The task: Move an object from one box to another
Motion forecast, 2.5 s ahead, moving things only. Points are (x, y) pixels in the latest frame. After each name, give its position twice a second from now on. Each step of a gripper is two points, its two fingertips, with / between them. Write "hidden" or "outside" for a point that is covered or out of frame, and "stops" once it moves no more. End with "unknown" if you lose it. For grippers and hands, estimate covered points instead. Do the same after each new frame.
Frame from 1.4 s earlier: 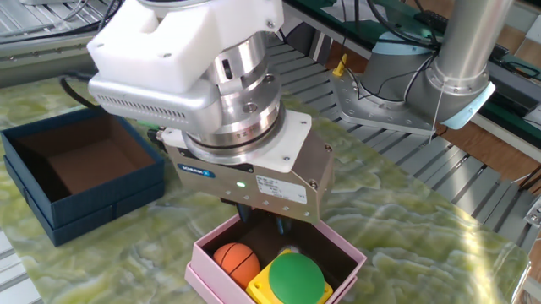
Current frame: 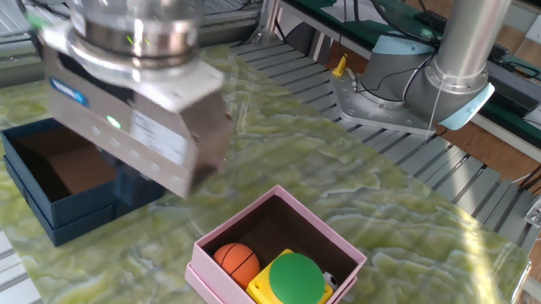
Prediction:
robot gripper: (122, 198)/(131, 203) (86, 178)/(96, 183) (74, 174)/(84, 179) (75, 169)/(84, 174) (89, 159)/(98, 164) (97, 154)/(107, 159)

